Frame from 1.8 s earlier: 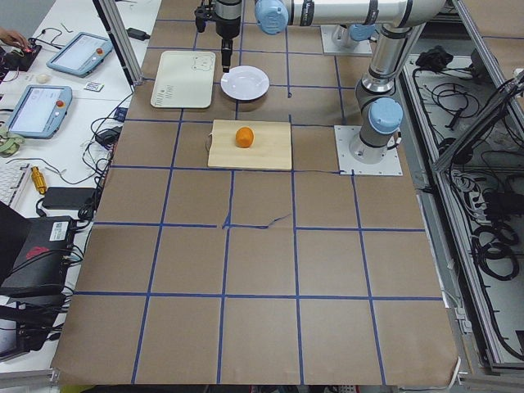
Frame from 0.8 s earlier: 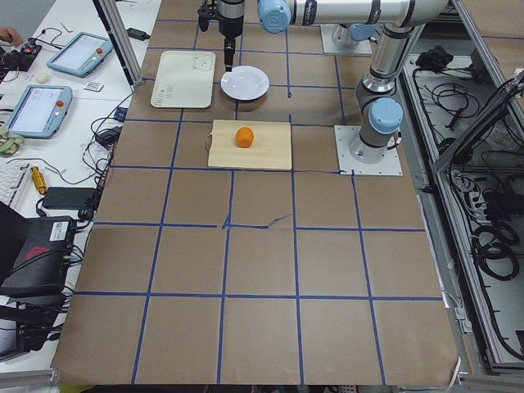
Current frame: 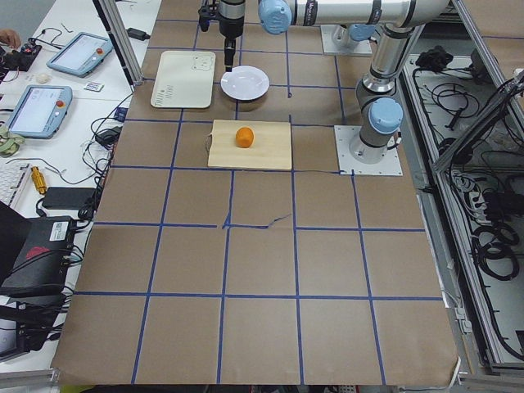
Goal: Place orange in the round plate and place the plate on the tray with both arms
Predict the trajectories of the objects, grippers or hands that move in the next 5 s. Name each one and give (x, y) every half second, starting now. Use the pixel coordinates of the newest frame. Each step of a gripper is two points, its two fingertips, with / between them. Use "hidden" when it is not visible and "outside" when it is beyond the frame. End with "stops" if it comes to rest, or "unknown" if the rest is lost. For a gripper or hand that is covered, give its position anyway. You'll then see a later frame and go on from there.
right gripper: (228, 71)/(228, 68) (228, 71)/(228, 68) (227, 71)/(227, 68) (232, 89)/(231, 84) (237, 111)/(237, 103) (241, 126)/(240, 117) (243, 138)/(242, 126) (245, 148)/(244, 133) (244, 146)/(244, 133) (243, 144)/(243, 133) (243, 142)/(242, 130)

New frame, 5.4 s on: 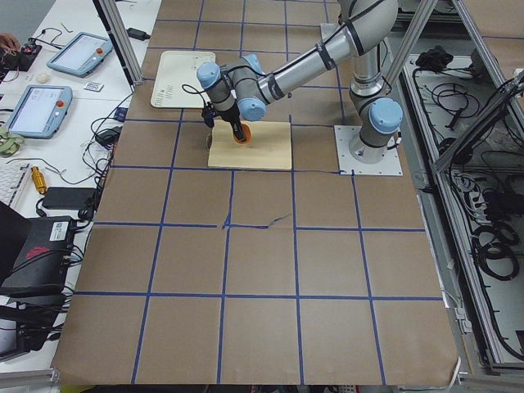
orange: (242, 133) (242, 111) (241, 88) (242, 79) (244, 82) (247, 85) stops
right gripper: (242, 140)/(242, 129) (243, 117)/(242, 106) (243, 94)/(242, 84) (237, 85)/(236, 75) (225, 87)/(225, 79) (214, 90)/(214, 83) (216, 87)/(216, 82) (221, 82)/(221, 78) (228, 79)/(228, 76) (236, 80)/(236, 76) (237, 80)/(237, 77)

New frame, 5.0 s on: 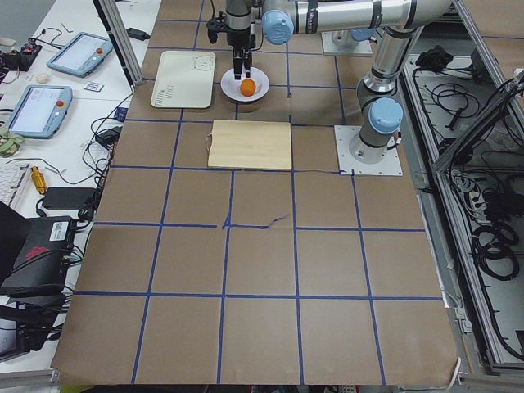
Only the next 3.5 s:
orange: (248, 87) (228, 81) (207, 75) (195, 73) (191, 75) (186, 77) stops
white round plate: (245, 84) (225, 77) (205, 70) (193, 69) (188, 71) (184, 74) stops
left gripper: (248, 77)/(248, 73) (230, 71)/(230, 67) (211, 65)/(211, 61) (199, 58)/(199, 53) (193, 50)/(194, 44) (187, 42)/(188, 35) outside outside

